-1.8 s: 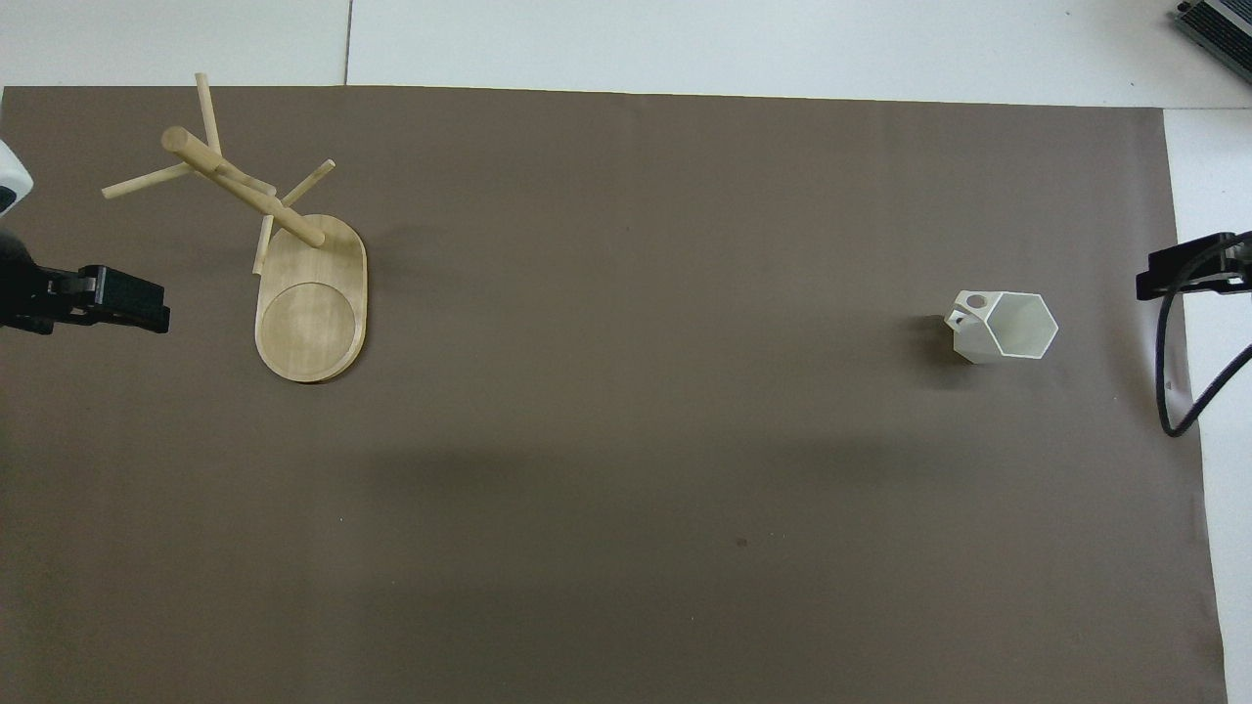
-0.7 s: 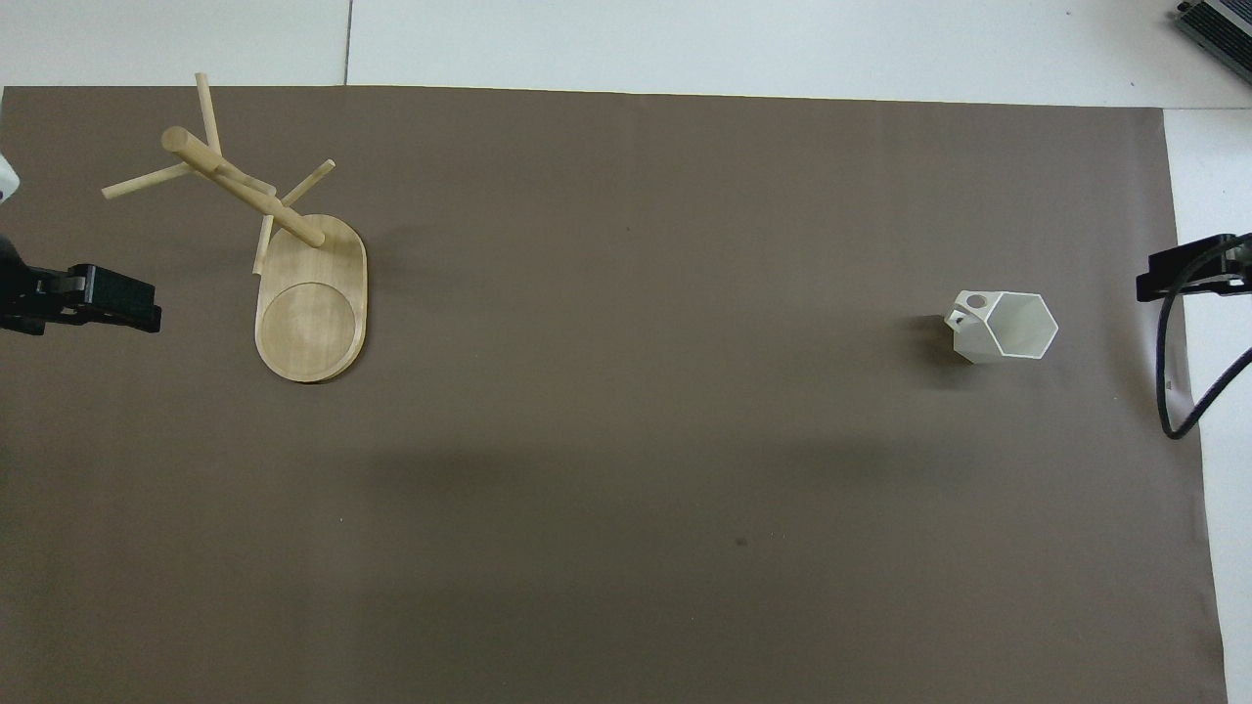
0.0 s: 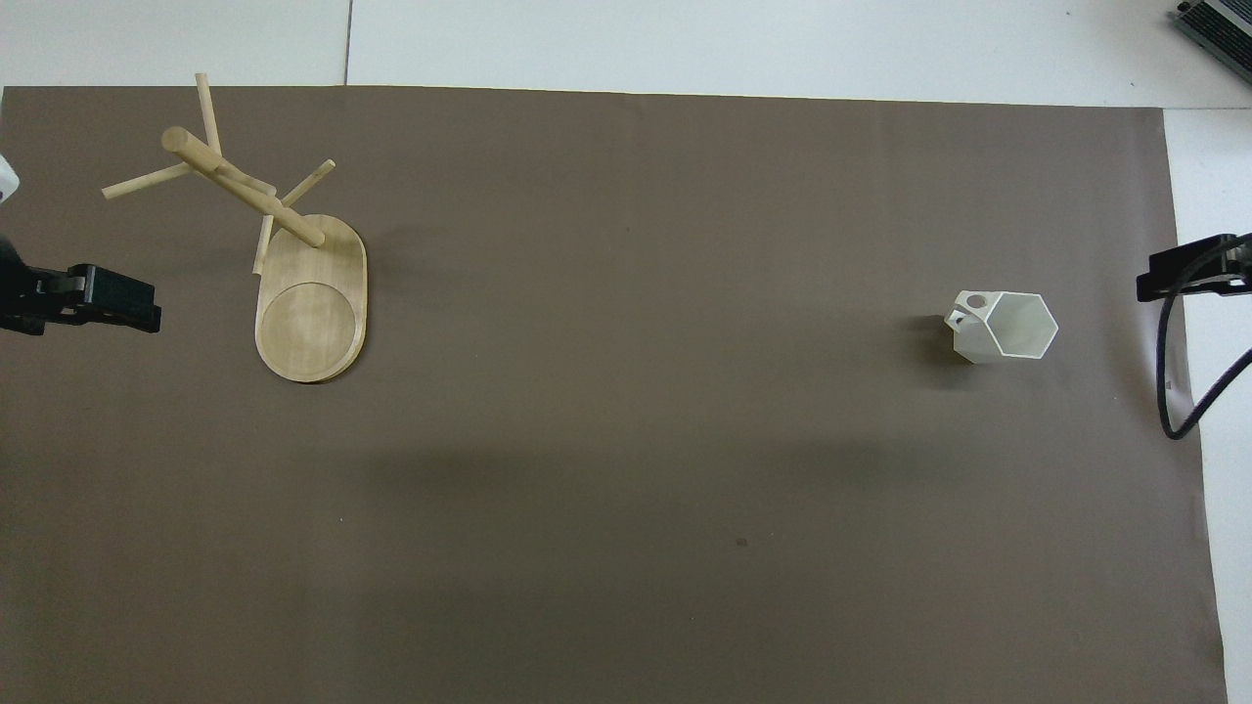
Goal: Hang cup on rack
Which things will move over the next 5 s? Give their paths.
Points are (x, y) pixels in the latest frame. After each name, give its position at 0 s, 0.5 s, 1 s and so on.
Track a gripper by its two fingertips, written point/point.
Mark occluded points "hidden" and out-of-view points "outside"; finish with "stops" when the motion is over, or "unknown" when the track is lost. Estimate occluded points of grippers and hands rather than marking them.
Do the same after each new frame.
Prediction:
robot's right gripper: outside/(1148, 289) outside/(1152, 288) (1197, 306)/(1100, 289) (1115, 335)/(1034, 310) (1109, 350)/(1033, 323) (1089, 358)/(1019, 324) (1071, 361)/(1007, 327) (1064, 362)/(1012, 334) (1044, 354)/(1026, 345) (1037, 349)/(1034, 348) (1031, 348)/(1029, 347)

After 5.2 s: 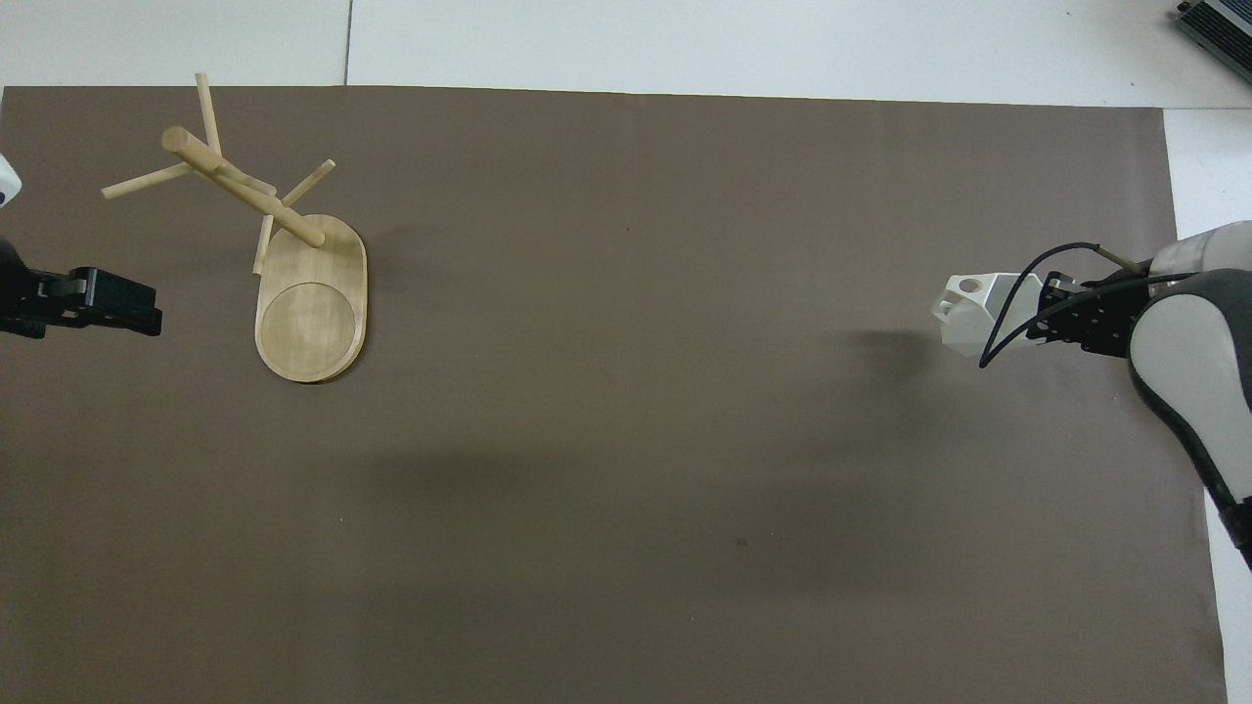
white hexagonal cup: (990, 313) (952, 274) (922, 245) (730, 290) (566, 308) (475, 310) (432, 335) (409, 346) (405, 352) stops
robot's left gripper: (147, 321)/(35, 323) (163, 346)/(61, 369) (257, 395)/(165, 450) (328, 393)/(262, 488) (317, 331)/(291, 442) (326, 292)/(323, 405) (320, 262)/(327, 377) (321, 253)/(329, 370) (356, 265)/(359, 384) (367, 284)/(364, 404) (377, 313)/(365, 431)
robot's right gripper: (1034, 332)/(1031, 331) (998, 295)/(995, 293) (902, 271)/(900, 269) (745, 308)/(742, 307) (621, 332)/(618, 331) (536, 337)/(532, 335) (497, 362)/(493, 361) (479, 370)/(475, 369) stops

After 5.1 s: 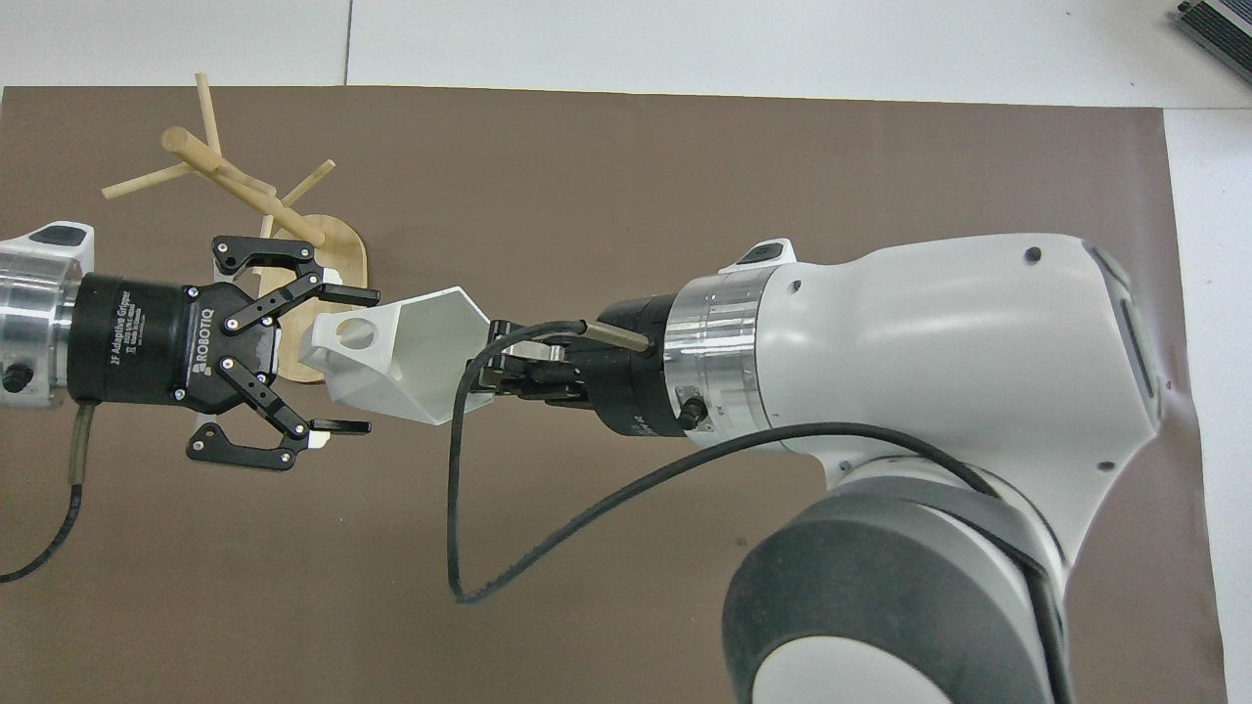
white hexagonal cup: (403, 356) (403, 356) (401, 358) (401, 356) (392, 362) (384, 359) (368, 345) (355, 294) (351, 265) (332, 235) (318, 219)
robot's left gripper: (377, 316)/(365, 434) (383, 325)/(372, 429) (380, 330)/(372, 414) (378, 327)/(370, 411) (370, 330)/(362, 413) (346, 343)/(338, 421) (319, 328)/(327, 395) (304, 301)/(334, 351) (303, 286)/(341, 326) (291, 262)/(334, 296) (278, 245)/(324, 274)
robot's right gripper: (475, 378)/(471, 377) (475, 378)/(471, 377) (474, 379)/(470, 378) (482, 377)/(465, 371) (524, 371)/(454, 353) (582, 343)/(492, 316) (681, 298)/(597, 272) (829, 248)/(741, 232) (1028, 213)/(942, 211) (1150, 212)/(1057, 229) (1189, 256)/(1095, 277)

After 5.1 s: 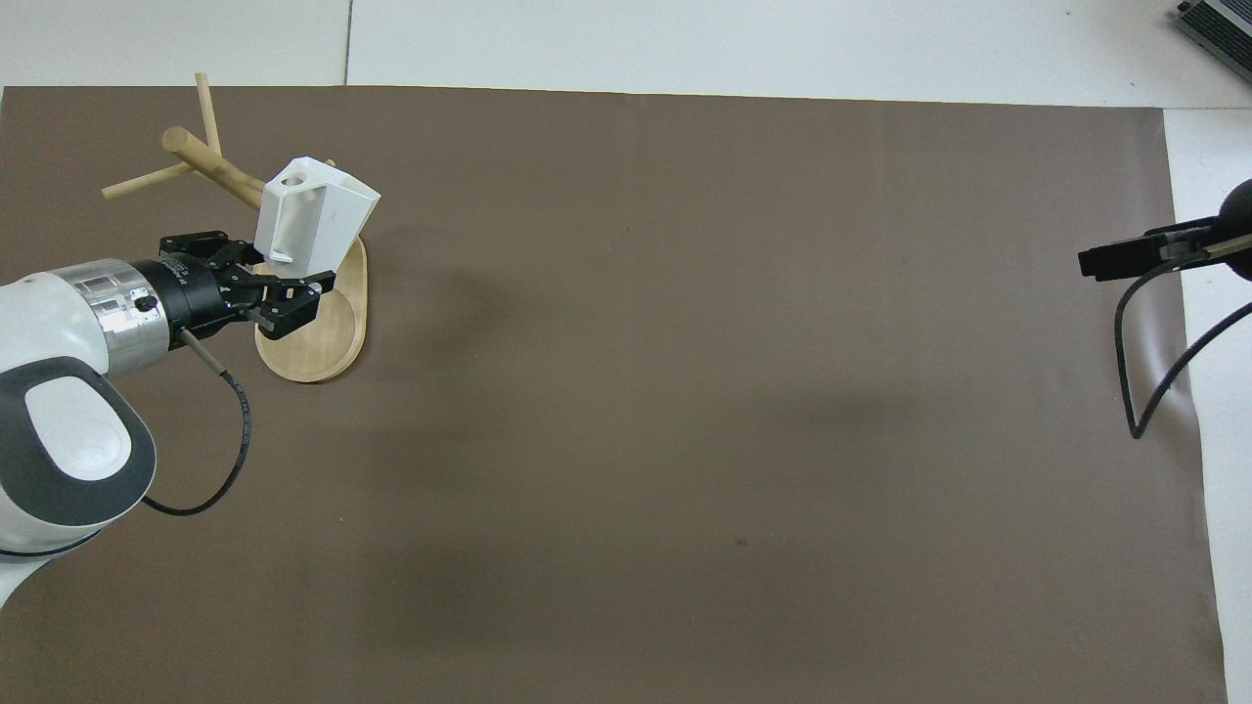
white hexagonal cup: (317, 217) (307, 207) (297, 203) (278, 194) stops
robot's left gripper: (279, 245)/(326, 273) (272, 241)/(319, 265) (267, 240)/(314, 257) (246, 233)/(294, 245) (237, 227)/(306, 245) (232, 233)/(301, 278) (179, 226)/(232, 302) (135, 201)/(150, 301) (166, 221)/(111, 299) (153, 263)/(57, 306) (117, 341)/outside
robot's right gripper: (1191, 267)/(1096, 285) (1200, 302)/(1100, 299) (1214, 309)/(1113, 297) (1217, 325)/(1113, 314) (1216, 323)/(1113, 313) (1218, 319)/(1114, 308) (1216, 319)/(1112, 308) (1212, 319)/(1109, 309) (1211, 320)/(1108, 309) (1216, 320)/(1112, 309) (1198, 318)/(1094, 309)

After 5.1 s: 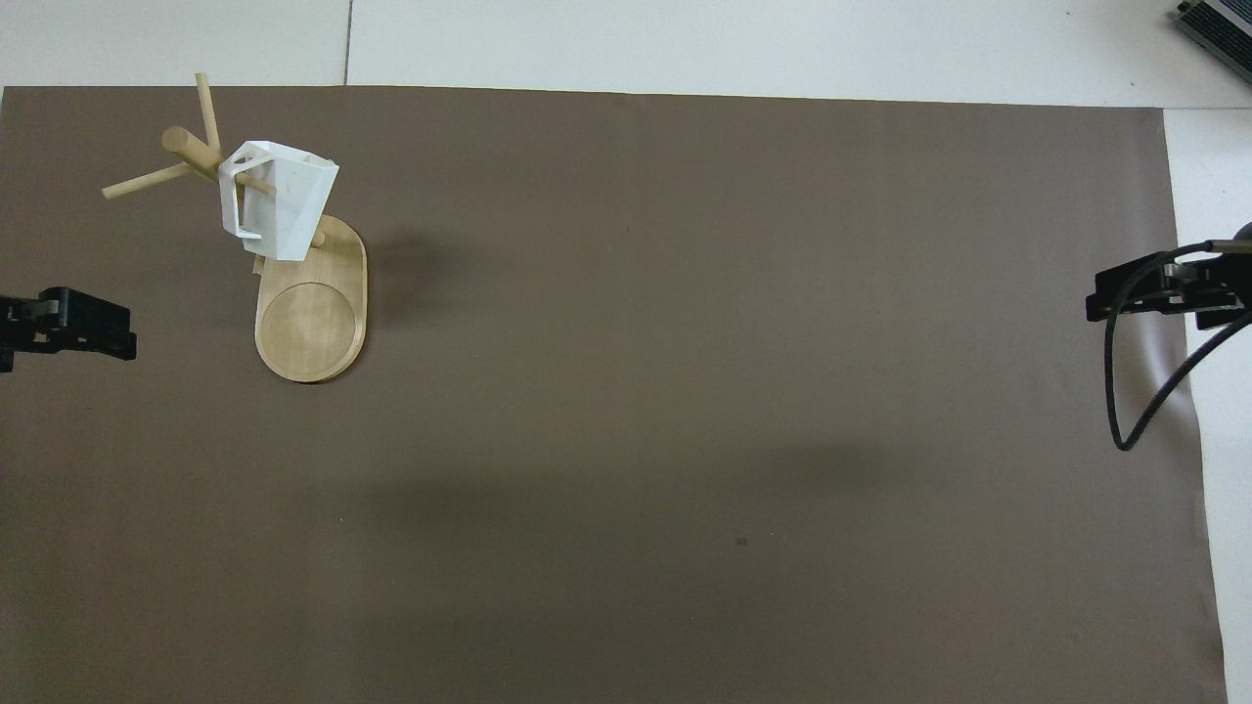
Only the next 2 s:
robot's right gripper: (1199, 317)/(1095, 309) (1202, 302)/(1098, 295) (1204, 288)/(1100, 287) stops

